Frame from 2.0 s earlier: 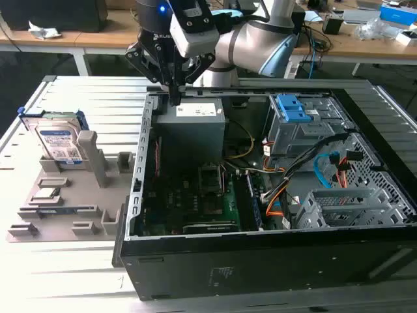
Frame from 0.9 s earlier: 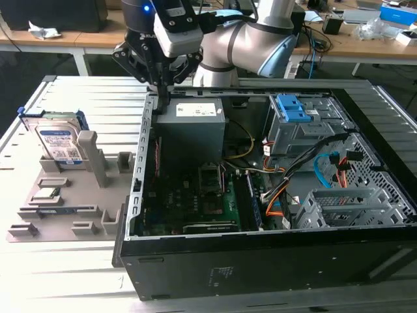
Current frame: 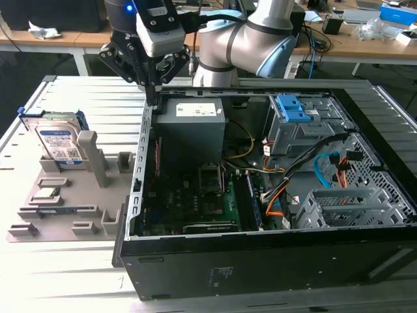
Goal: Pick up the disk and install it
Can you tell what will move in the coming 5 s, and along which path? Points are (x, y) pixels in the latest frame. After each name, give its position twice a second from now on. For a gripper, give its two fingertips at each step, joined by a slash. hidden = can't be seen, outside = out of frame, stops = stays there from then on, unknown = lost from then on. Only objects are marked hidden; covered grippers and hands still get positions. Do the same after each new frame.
black two-finger gripper: (150, 106)/(154, 106) (145, 106)/(150, 106) (139, 106)/(144, 106) (134, 106)/(139, 106) (128, 106)/(133, 106) (121, 106)/(127, 106) (114, 106)/(119, 106) (106, 106)/(111, 106) (98, 106)/(103, 106) (91, 106)/(97, 105) (85, 106)/(90, 105)

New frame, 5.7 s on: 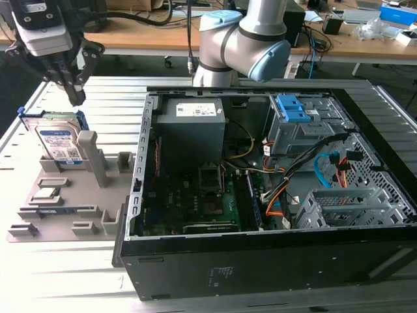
black two-finger gripper: (75, 106)/(80, 105) (68, 106)/(73, 105) (60, 106)/(65, 105) (53, 106)/(58, 105) (45, 106)/(50, 105) (37, 106)/(42, 105) (27, 106)/(33, 105) (20, 106)/(25, 105) (11, 106)/(17, 105) (5, 106)/(11, 105) (1, 106)/(6, 105)

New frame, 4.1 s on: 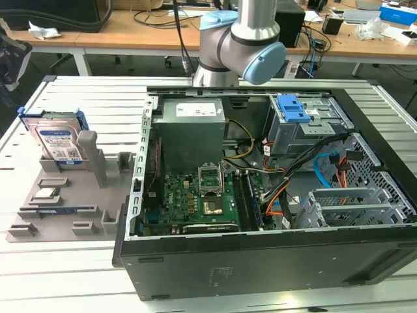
black two-finger gripper: (10, 106)/(15, 105) (4, 106)/(9, 105) (1, 106)/(6, 105) stops

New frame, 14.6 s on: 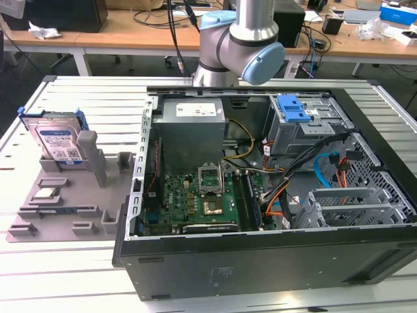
black two-finger gripper: outside outside outside outside outside outside (9, 99)/(7, 102) (12, 100)/(10, 103) (17, 100)/(15, 104) stops

